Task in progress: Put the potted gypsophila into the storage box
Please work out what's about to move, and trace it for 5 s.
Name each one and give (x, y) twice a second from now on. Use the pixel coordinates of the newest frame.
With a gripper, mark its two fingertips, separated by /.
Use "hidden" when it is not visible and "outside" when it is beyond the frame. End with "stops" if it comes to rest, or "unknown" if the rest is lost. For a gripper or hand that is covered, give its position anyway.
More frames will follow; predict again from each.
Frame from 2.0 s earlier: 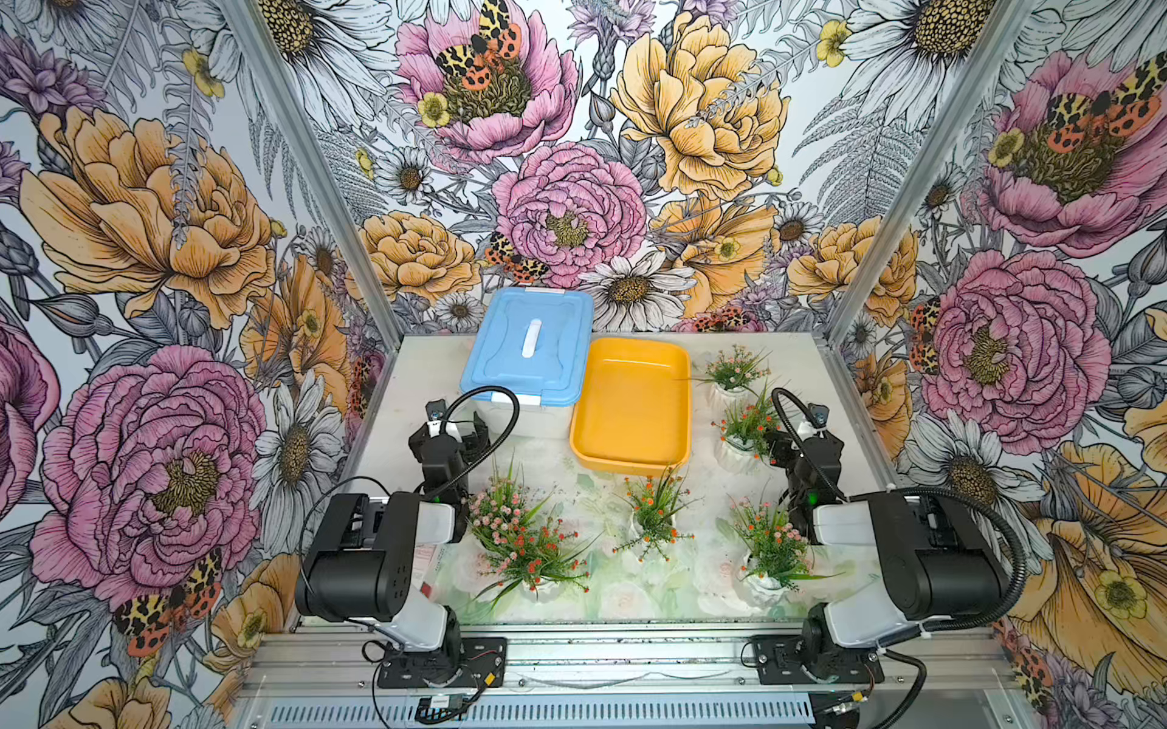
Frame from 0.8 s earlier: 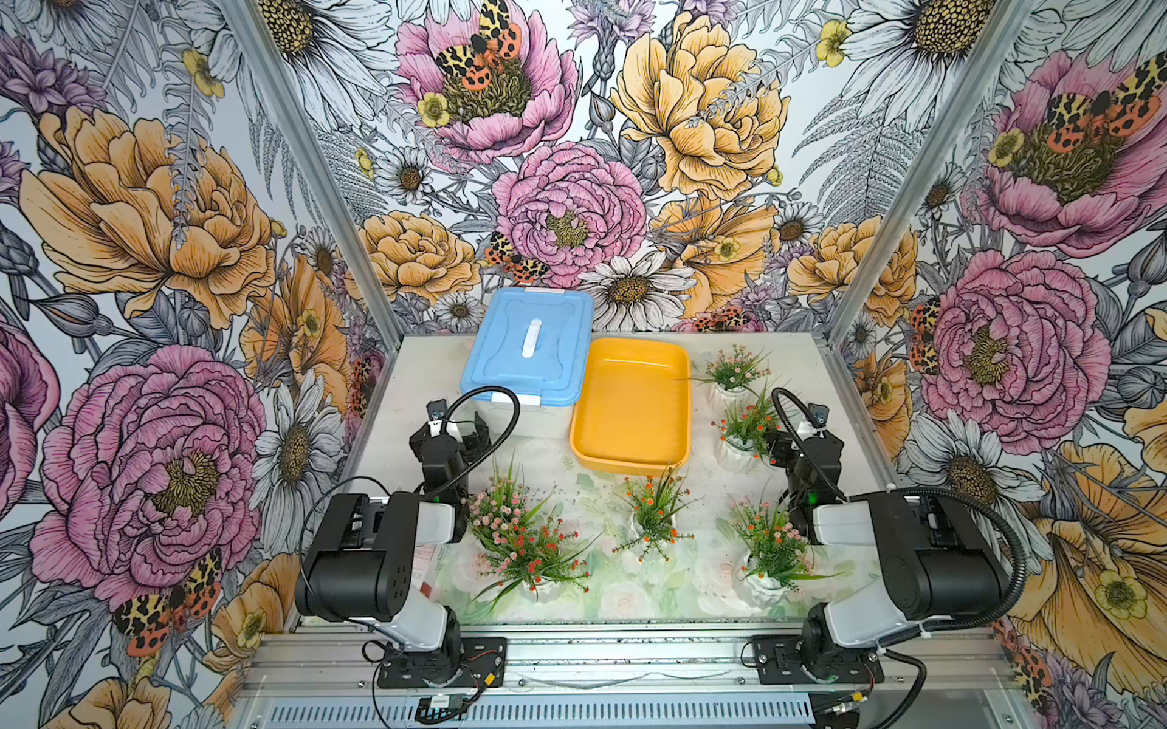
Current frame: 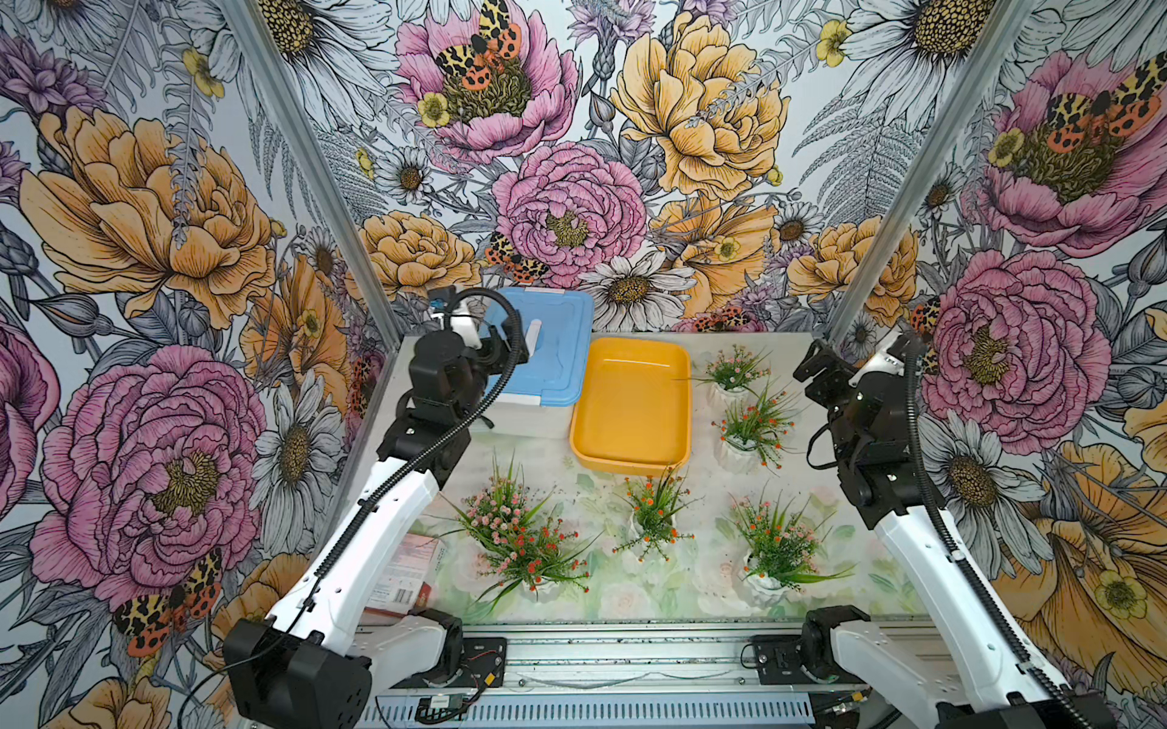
small white-potted plant with orange flowers: (746, 434) (746, 434) (746, 434) (746, 434) (746, 434) (746, 434) (746, 434) (746, 433) (749, 427) (747, 404) (672, 381)
robot's left gripper: (463, 323)/(516, 314) (586, 347)/(631, 339) (603, 316)/(646, 309) (604, 315)/(650, 319) (609, 319)/(654, 324) (605, 323)/(651, 329) (605, 326)/(650, 332) (603, 331)/(648, 336) (601, 334)/(646, 338) (598, 339)/(643, 343) (543, 326)/(591, 323)
robot's right gripper: (815, 343)/(862, 372) (690, 361)/(726, 384) (740, 346)/(765, 378) (831, 435)/(860, 478) (789, 457)/(816, 487) (763, 440)/(785, 459) (757, 442)/(771, 453) (760, 440)/(765, 444) (765, 443)/(768, 445) (772, 409)/(775, 411) (690, 381)/(693, 382)

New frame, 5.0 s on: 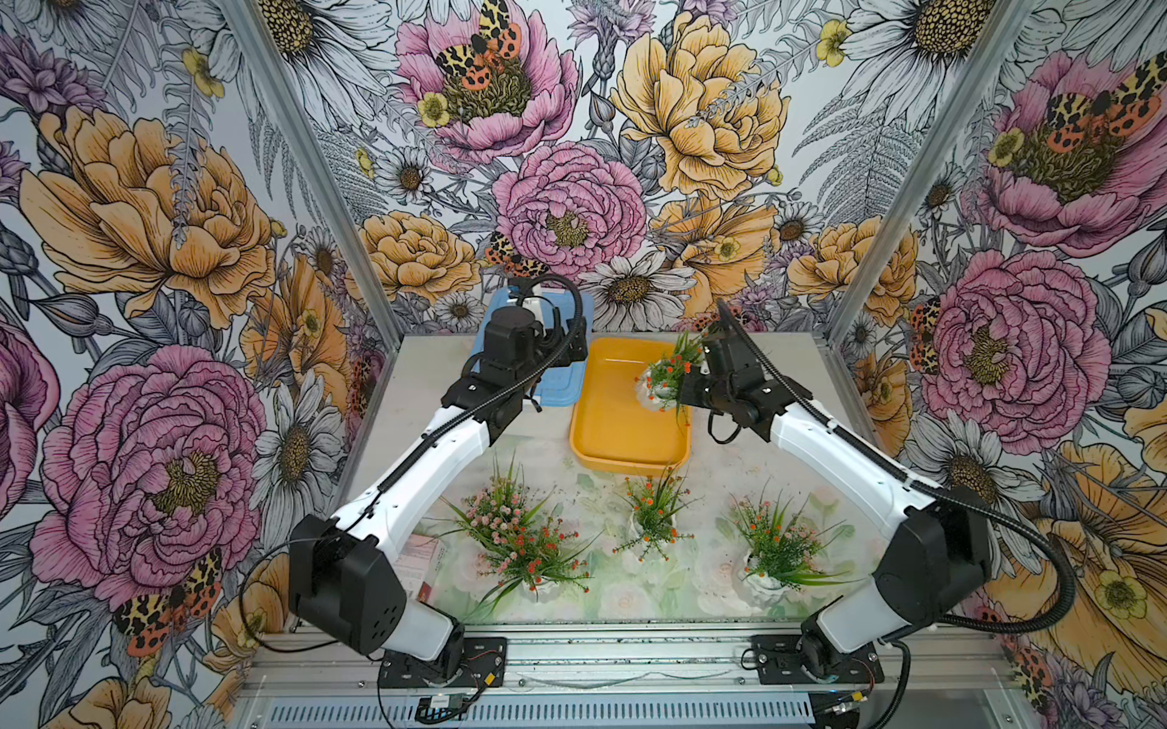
small white-potted plant with orange flowers: (667, 379) (612, 401) (603, 420) stops
robot's left gripper: (536, 325)/(584, 321) (478, 343)/(529, 332) (465, 360)/(516, 349) (464, 364)/(515, 353) (484, 359)/(533, 351) (581, 315)/(630, 317) (648, 324)/(694, 327) (664, 320)/(711, 326) (637, 309)/(682, 317) (626, 327)/(673, 334) (621, 328)/(670, 334)
robot's right gripper: (684, 381)/(688, 382) (623, 405)/(627, 405) (616, 423)/(619, 423) (612, 423)/(622, 423) (629, 387)/(656, 389) (721, 362)/(751, 371) (767, 398)/(790, 411) (767, 388)/(780, 400) (748, 387)/(761, 398) (746, 386)/(757, 393) (748, 385)/(752, 387)

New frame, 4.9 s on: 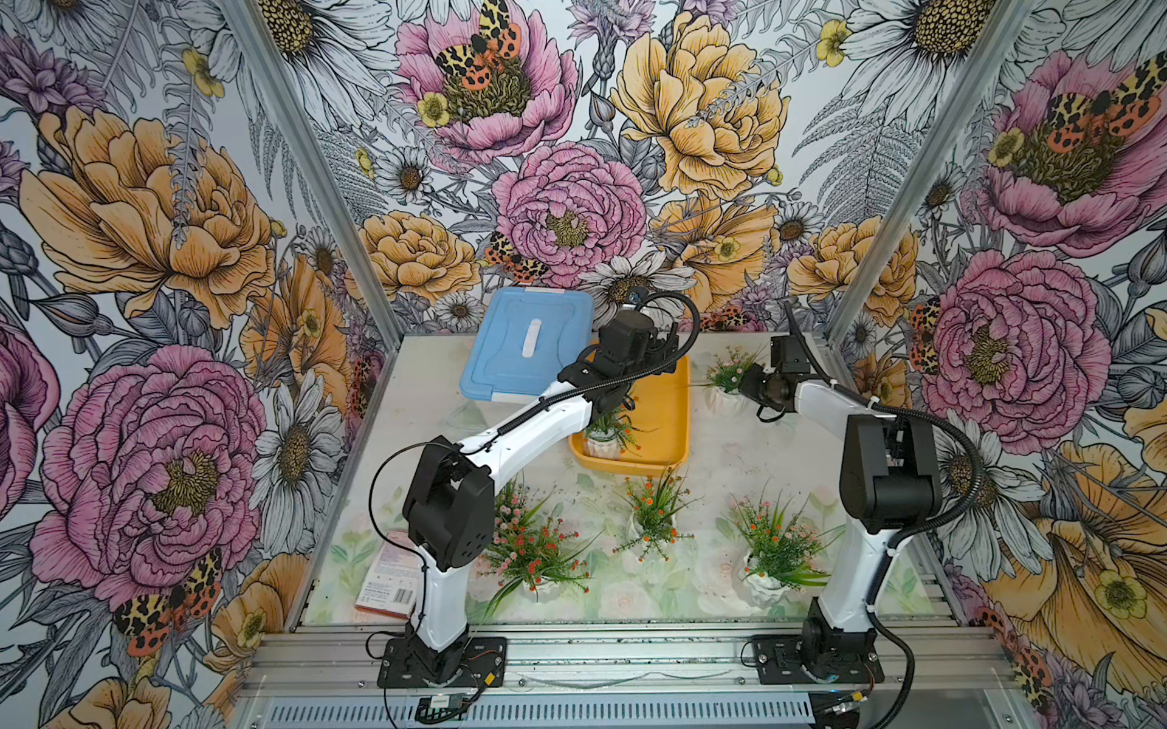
small white-potted plant with pink flowers: (728, 381) (734, 386) (719, 388) (686, 388) (657, 412) (645, 426) stops
robot's left gripper: (626, 330)/(674, 337) (620, 332)/(670, 336) (626, 341)/(676, 344) (551, 357)/(605, 357) (514, 376)/(569, 374) (504, 381)/(559, 378) (508, 382)/(562, 379) (522, 380)/(575, 382) (586, 395)/(631, 416) (666, 452)/(708, 489) (703, 513)/(748, 551)
robot's right gripper: (747, 385)/(752, 388) (749, 387)/(753, 388) (768, 380)/(772, 382) (707, 380)/(710, 381) (669, 404)/(673, 405) (661, 425)/(665, 426) (660, 431)/(667, 433) (675, 410)/(696, 418) (734, 392)/(765, 408) (782, 401)/(819, 422) (801, 414)/(843, 440)

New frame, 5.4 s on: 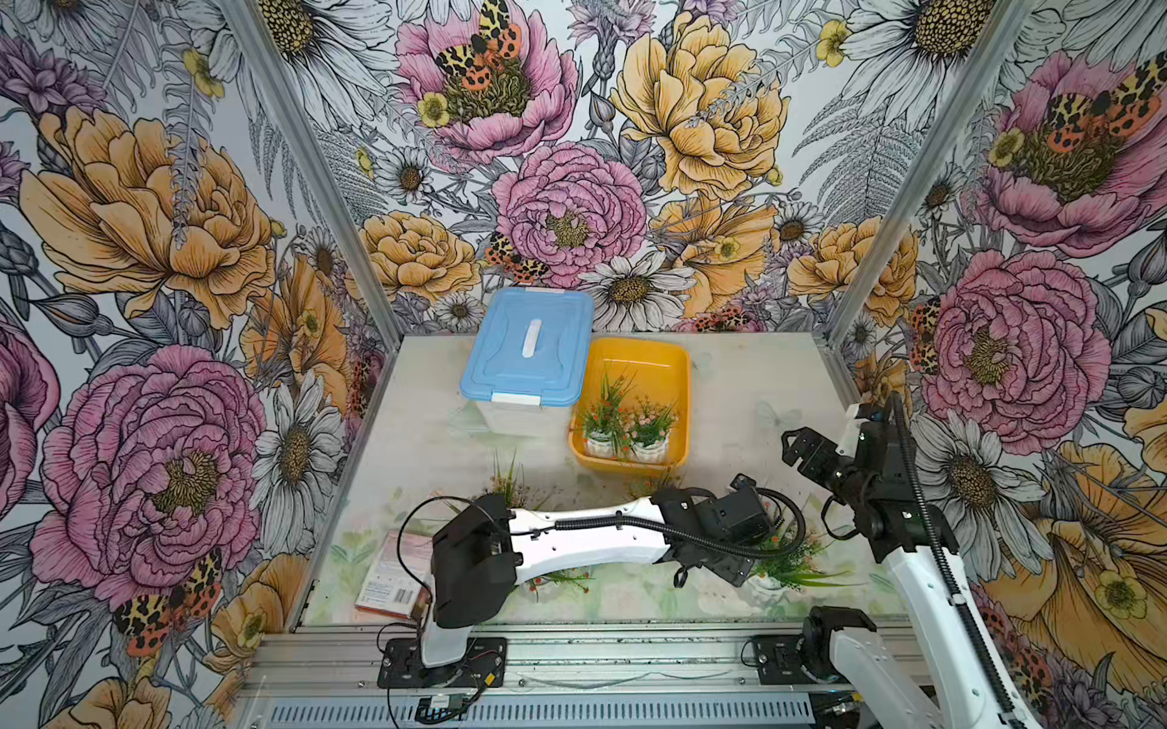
tall grassy plant in ribbed white pot: (773, 554) (774, 558) (775, 561) (774, 562) (773, 561) (771, 557) (745, 488) (710, 411) (666, 367) (650, 354) (653, 357)
robot's left gripper: (706, 538)/(745, 564) (729, 552)/(759, 571) (734, 547)/(755, 559) (739, 552)/(751, 558) (745, 553)/(750, 556) (741, 545)/(746, 548) (722, 483)/(727, 485) (681, 400)/(685, 401) (643, 347)/(647, 347) (625, 348)/(628, 348) (632, 355)/(636, 355)
robot's right gripper: (784, 435)/(824, 458) (786, 444)/(828, 464) (785, 450)/(829, 469) (793, 456)/(839, 477) (796, 457)/(843, 479) (800, 455)/(849, 479) (811, 440)/(863, 464) (810, 418)/(855, 447) (799, 413)/(839, 445) (790, 412)/(830, 444) (784, 406)/(823, 437)

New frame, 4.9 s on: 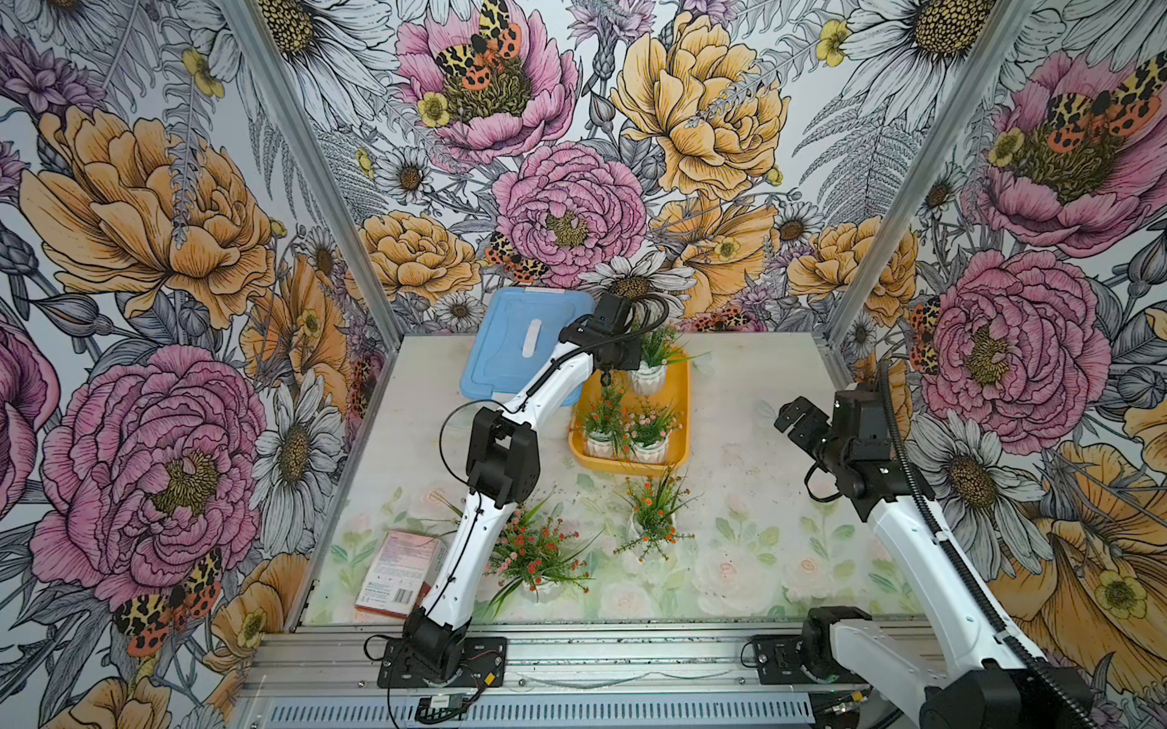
robot's left gripper: (630, 356)/(634, 356) (639, 348)/(643, 348) (646, 356)/(650, 356) (640, 347)/(661, 346) (641, 323)/(674, 324) (635, 374)/(681, 382) (594, 409)/(644, 413) (588, 421)/(639, 427) (568, 430)/(621, 434) (562, 436)/(616, 439) (561, 436)/(618, 439)
robot's right gripper: (783, 408)/(823, 440) (786, 405)/(825, 437) (787, 404)/(827, 436) (789, 402)/(828, 435) (779, 418)/(818, 447) (747, 451)/(787, 471) (703, 502)/(746, 509) (684, 513)/(723, 514) (668, 522)/(699, 520) (666, 519)/(684, 519) (671, 512)/(675, 512)

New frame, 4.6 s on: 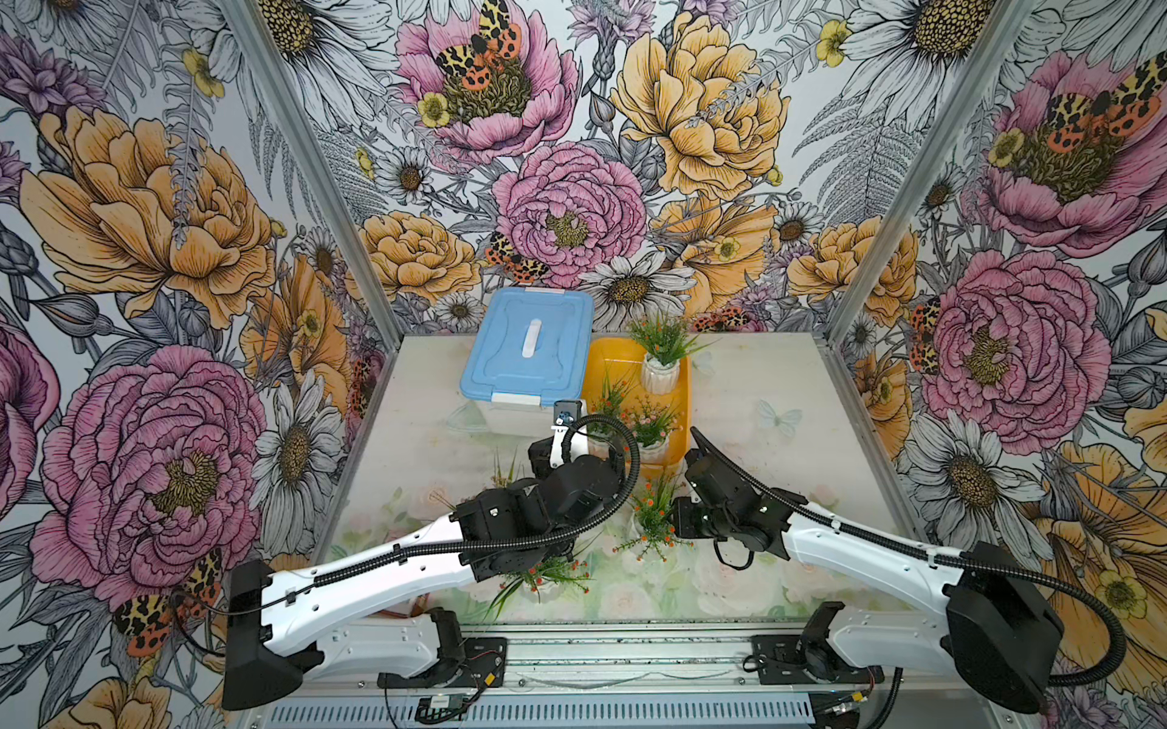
small white-potted plant with red-orange flowers: (653, 516) (658, 509) (675, 481) (688, 414) (676, 369) (667, 370) (670, 380) (667, 383) stops
robot's left gripper: (563, 436)/(617, 440) (560, 436)/(618, 439) (565, 418)/(623, 420) (565, 332)/(619, 329) (566, 299)/(615, 299) (559, 287)/(605, 287) (567, 292)/(611, 292) stops
robot's right gripper: (666, 517)/(680, 517) (672, 512)/(676, 512) (685, 491)/(689, 491) (710, 417)/(715, 417) (694, 361)/(698, 361) (682, 375)/(685, 376) (686, 385)/(690, 386) (682, 388)/(685, 389) (674, 386)/(686, 388) (691, 380)/(706, 384) (683, 404)/(697, 408)

